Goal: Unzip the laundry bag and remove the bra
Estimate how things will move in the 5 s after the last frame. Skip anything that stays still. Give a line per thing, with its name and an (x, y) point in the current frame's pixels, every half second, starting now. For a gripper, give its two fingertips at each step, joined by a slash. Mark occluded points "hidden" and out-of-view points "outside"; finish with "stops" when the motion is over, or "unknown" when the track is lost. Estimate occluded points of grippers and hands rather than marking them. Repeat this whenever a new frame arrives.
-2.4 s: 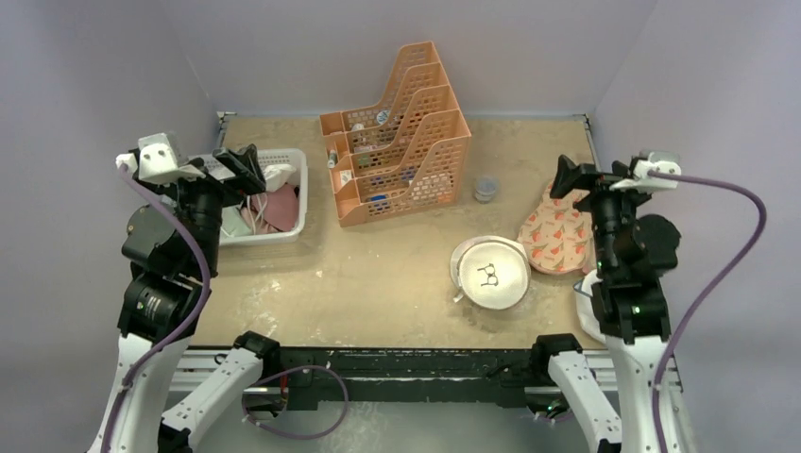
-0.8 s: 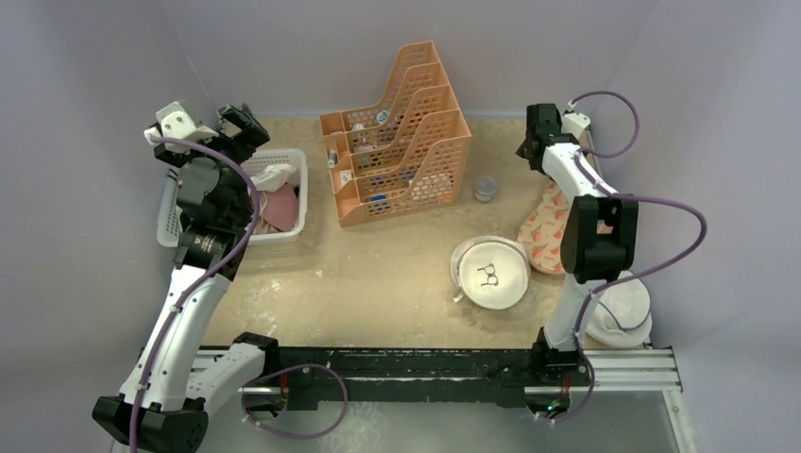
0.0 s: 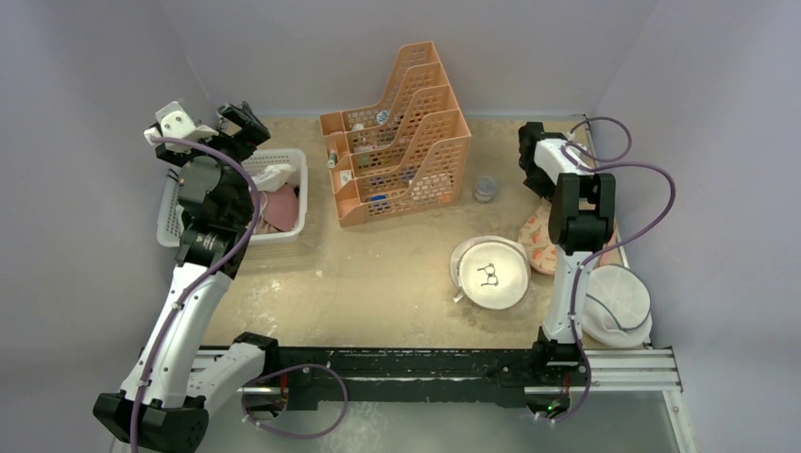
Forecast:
peach patterned laundry bag: (567, 225) (565, 220) (566, 211) (567, 200) (547, 157) (503, 128) (421, 185) (399, 243) (386, 257) (379, 264) (379, 264)
robot's left gripper: (203, 127)/(245, 102) (207, 127)/(248, 102) (215, 127)/(255, 102) (217, 127)/(257, 103) (217, 127)/(257, 103) (219, 127)/(258, 103) (231, 131)/(269, 109) (274, 175)/(308, 158) (309, 226)/(338, 213) (363, 261)/(393, 258) (378, 262)/(409, 263)
robot's right gripper: (545, 196)/(568, 210) (551, 200)/(557, 204) (564, 186)/(564, 186) (568, 163)/(568, 163) (544, 135)/(544, 135) (494, 133)/(494, 133) (406, 193)/(406, 193) (368, 245)/(372, 238) (364, 245)/(375, 224) (413, 242)/(431, 230) (425, 258)/(442, 253)

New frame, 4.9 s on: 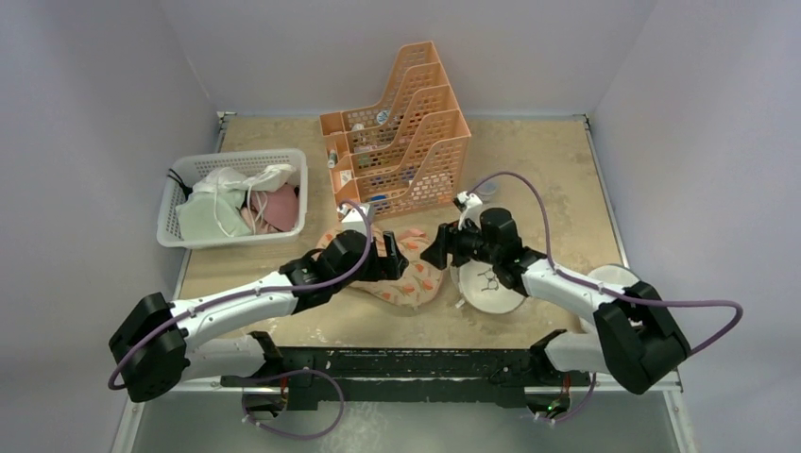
peach patterned laundry bag: (379, 264) (379, 260) (379, 259) (379, 259) (373, 255) (362, 249) (355, 247) (351, 248) (349, 249) stops
round white mesh bag with bra symbol: (489, 277) (518, 281) (527, 280) stops
robot's left gripper: (376, 261)/(407, 262) (392, 272)/(424, 285) (402, 289)/(424, 314) (393, 288)/(406, 307) (397, 288)/(401, 291) (382, 265)/(384, 266) stops
robot's right gripper: (421, 254)/(438, 247) (468, 231)/(487, 235) (460, 232)/(477, 230) (458, 234)/(474, 231) (457, 234)/(474, 229) (424, 251)/(437, 239) (401, 269)/(407, 261) (389, 266)/(395, 260) (393, 262)/(396, 260) stops

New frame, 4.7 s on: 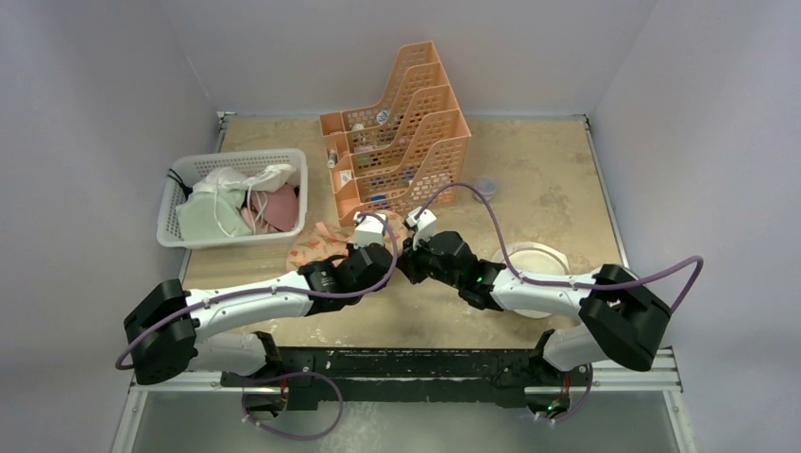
peach patterned laundry bag: (347, 250) (344, 253) (344, 254) (344, 256) (344, 257) (346, 258) (350, 261) (355, 264) (350, 268) stops
robot's left gripper: (378, 263)/(380, 263) (379, 263)/(380, 264) (383, 265)/(385, 266) (384, 264)/(408, 271) (391, 259)/(409, 263) (396, 264)/(400, 265) (402, 274)/(404, 275) (408, 283)/(410, 284) (406, 285)/(407, 285) (386, 269)/(407, 271) (401, 268)/(407, 269)
robot's right gripper: (395, 260)/(395, 260) (402, 255)/(402, 255) (417, 246)/(417, 246) (410, 260)/(410, 260) (406, 261)/(406, 261) (408, 263)/(408, 263) (417, 256)/(417, 256) (426, 253)/(426, 253) (418, 250)/(418, 250) (407, 248)/(407, 248) (410, 259)/(410, 259)

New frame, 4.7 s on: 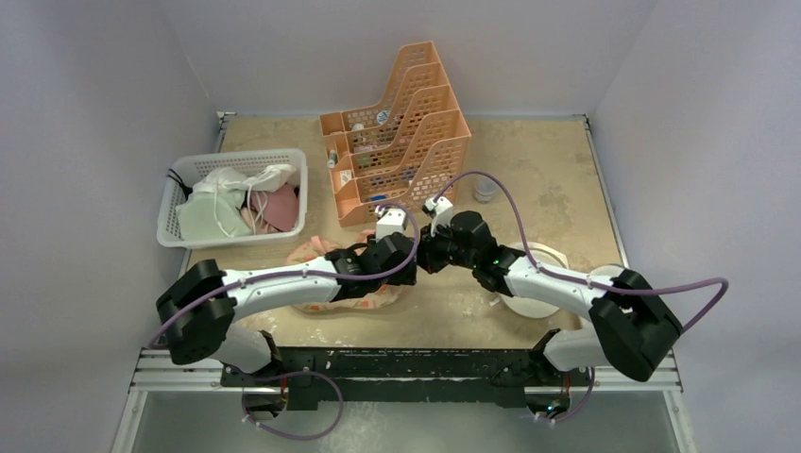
peach patterned laundry bag: (347, 272) (354, 269) (364, 266) (370, 266) (371, 268) (371, 268) (376, 268) (381, 269) stops
robot's left gripper: (392, 266)/(414, 269) (405, 269)/(407, 269) (423, 289)/(424, 290) (399, 286)/(401, 287) (406, 277)/(426, 289) (411, 286)/(416, 289) (416, 292)/(418, 293) (415, 297)/(417, 298) (400, 292)/(419, 305) (410, 281)/(430, 294) (408, 281)/(423, 290)
robot's right gripper: (408, 256)/(408, 256) (414, 258)/(414, 258) (432, 252)/(432, 252) (430, 255)/(430, 255) (424, 272)/(424, 272) (422, 272)/(422, 272) (429, 268)/(429, 268) (434, 261)/(434, 261) (430, 273)/(430, 273) (422, 278)/(422, 278) (420, 275)/(420, 275)

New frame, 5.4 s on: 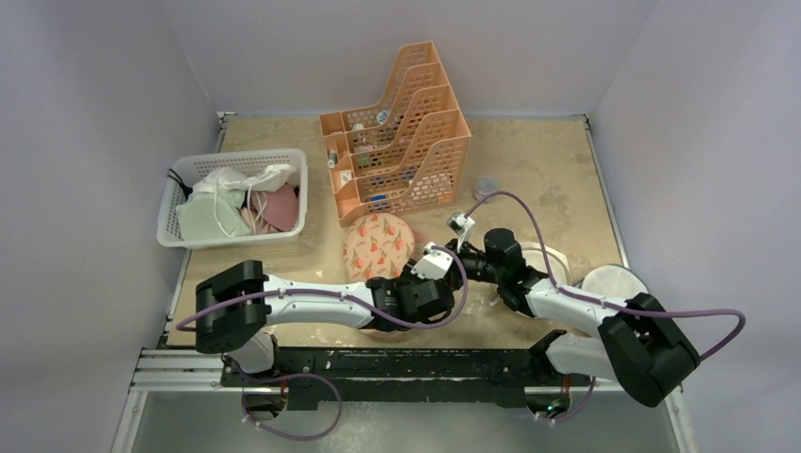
robot's left gripper: (410, 284)/(421, 291) (411, 289)/(414, 290) (404, 291)/(407, 293) (384, 293)/(400, 302) (407, 272)/(430, 284) (410, 268)/(415, 270) (409, 279)/(411, 279) (397, 283)/(405, 289) (420, 268)/(440, 281) (423, 273)/(425, 276) (418, 275)/(420, 276)
robot's right gripper: (421, 276)/(421, 276) (425, 271)/(425, 271) (436, 254)/(436, 254) (435, 254)/(435, 254) (427, 261)/(427, 261) (427, 262)/(427, 262) (434, 254)/(434, 254) (439, 256)/(439, 256) (435, 260)/(435, 260) (436, 261)/(436, 261) (440, 246)/(440, 246)

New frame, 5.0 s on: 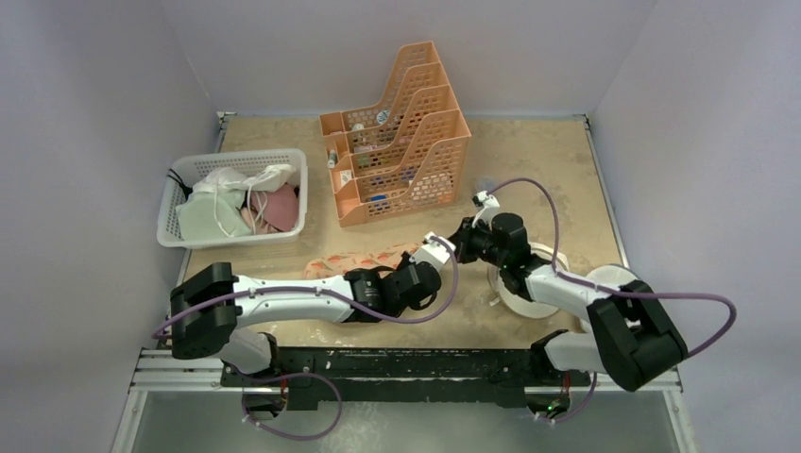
robot's left gripper: (418, 275)/(419, 276) (396, 279)/(412, 290) (418, 267)/(438, 280) (418, 274)/(420, 276) (413, 276)/(415, 277) (418, 277)/(420, 278) (425, 285)/(428, 288) (407, 252)/(431, 266) (349, 144)/(385, 145) (294, 152)/(332, 146) (285, 147)/(324, 139)
robot's right gripper: (440, 243)/(440, 243) (437, 245)/(437, 245) (430, 261)/(430, 261) (430, 262)/(430, 262) (422, 250)/(422, 250) (414, 247)/(414, 247) (428, 260)/(428, 260) (437, 262)/(437, 262) (431, 254)/(447, 248) (395, 268)/(418, 251) (367, 297)/(387, 274)

